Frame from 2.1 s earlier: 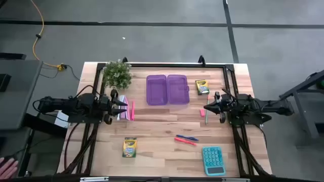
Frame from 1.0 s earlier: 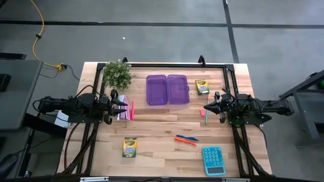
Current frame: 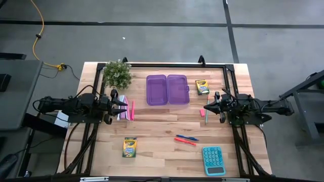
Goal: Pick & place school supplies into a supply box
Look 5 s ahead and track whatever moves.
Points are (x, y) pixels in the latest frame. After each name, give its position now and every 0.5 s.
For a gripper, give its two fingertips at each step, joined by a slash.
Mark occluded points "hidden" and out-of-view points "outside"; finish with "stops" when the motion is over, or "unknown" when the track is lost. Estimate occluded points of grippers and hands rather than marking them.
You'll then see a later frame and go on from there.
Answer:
robot's left gripper: (127, 106)/(126, 110) (127, 106)/(126, 110) (127, 106)/(126, 110) (127, 106)/(126, 110) (127, 106)/(126, 110) (124, 101)/(123, 105) (121, 91)/(120, 94) (123, 88)/(123, 92) (124, 87)/(123, 91) stops
robot's right gripper: (204, 108)/(204, 108) (204, 108)/(204, 108) (204, 108)/(204, 108) (207, 99)/(207, 99) (217, 87)/(217, 87) (214, 87)/(214, 87) (215, 86)/(215, 86) (214, 85)/(214, 85) (205, 85)/(205, 85) (209, 89)/(211, 88) (208, 103)/(216, 103)

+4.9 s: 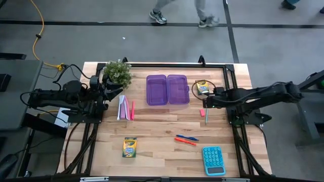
teal pencil: (207, 110) (207, 110) (207, 110) (207, 110) (208, 111) (206, 112) (187, 100) (187, 101) (183, 97) (161, 84) (163, 91)
robot's right gripper: (209, 103)/(216, 103) (207, 100)/(213, 101) (207, 102)/(211, 102) (206, 102)/(208, 102) (207, 104)/(207, 104) (201, 101)/(201, 101) (185, 93)/(185, 93) (185, 94)/(185, 94) (180, 90)/(180, 90) (159, 76)/(159, 76) (162, 81)/(162, 81)

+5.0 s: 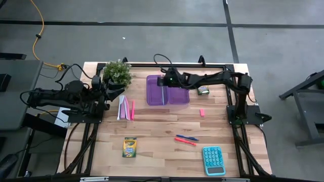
teal pencil: (163, 91) (163, 90) (164, 90) (166, 92) (165, 96) (165, 96) stops
robot's right gripper: (162, 81)/(162, 81) (162, 79)/(162, 79) (164, 80)/(164, 80) (164, 82)/(164, 82) (164, 87)/(164, 87) (164, 88)/(164, 88) (163, 88)/(165, 88) (167, 81)/(169, 79) (187, 90)/(187, 87) (193, 91)/(193, 87) (193, 91)/(193, 87)

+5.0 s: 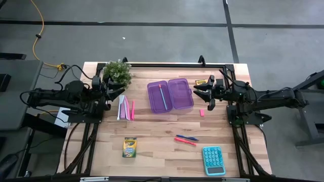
robot's left gripper: (126, 85)/(125, 89) (135, 87)/(137, 90) (136, 98)/(140, 100) (133, 104)/(137, 105) (132, 103)/(135, 105) (132, 105)/(136, 106) (132, 106)/(136, 108) (131, 109)/(135, 110) (131, 109)/(135, 111) (133, 110)/(136, 111) (134, 111)/(135, 111)

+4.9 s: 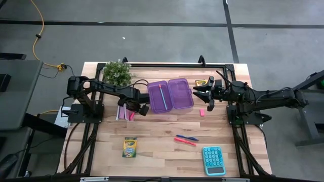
pink pen: (134, 111) (135, 110) (145, 93) (145, 93) (144, 93) (149, 94) (158, 94) (161, 94) stops
robot's left gripper: (134, 111)/(135, 111) (136, 111)/(136, 111) (146, 92)/(146, 93) (141, 89)/(141, 89) (145, 93)/(145, 94) (154, 87)/(154, 87) (163, 90)/(163, 90) (161, 95)/(161, 95) stops

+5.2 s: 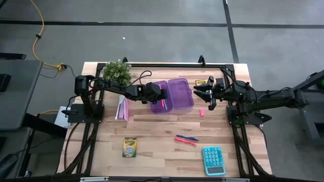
robot's left gripper: (161, 97)/(162, 97) (161, 97)/(162, 97) (161, 98)/(162, 97) (160, 92)/(162, 92) (156, 94)/(156, 94) (157, 98)/(157, 98) (162, 97)/(162, 97) (165, 93)/(165, 93) (168, 89)/(168, 89) (153, 97)/(153, 97) (143, 98)/(143, 98)

